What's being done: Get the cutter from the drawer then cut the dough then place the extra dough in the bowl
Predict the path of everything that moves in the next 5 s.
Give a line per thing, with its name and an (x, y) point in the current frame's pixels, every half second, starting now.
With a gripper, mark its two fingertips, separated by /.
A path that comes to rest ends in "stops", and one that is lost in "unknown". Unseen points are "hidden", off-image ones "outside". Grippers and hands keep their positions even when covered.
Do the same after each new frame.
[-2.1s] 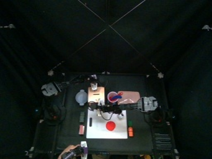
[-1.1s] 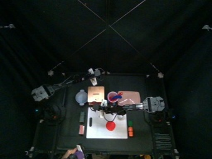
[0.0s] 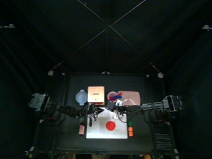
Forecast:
left gripper: (104, 111)/(104, 110) (103, 114)/(103, 113) (101, 113)/(101, 113) (100, 112)/(100, 112) stops
right gripper: (112, 110)/(112, 112) (116, 110)/(115, 114) (119, 112)/(117, 117) (120, 113)/(118, 118) (120, 114)/(119, 118) (117, 117)/(116, 121) (111, 122)/(111, 126) (110, 123)/(111, 127) stops

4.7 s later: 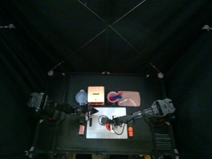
left gripper: (99, 112)/(99, 111) (100, 112)/(100, 111) (103, 119)/(103, 115) (105, 126)/(106, 120) (106, 128)/(107, 121) (107, 128)/(108, 121) (107, 128)/(108, 122) (108, 128)/(109, 121) stops
right gripper: (111, 122)/(112, 127) (110, 120)/(111, 128) (112, 120)/(113, 127) (114, 120)/(114, 126) (115, 120)/(116, 126) (115, 118)/(116, 124) (114, 119)/(115, 125) (113, 121)/(113, 128) (113, 122)/(112, 128) stops

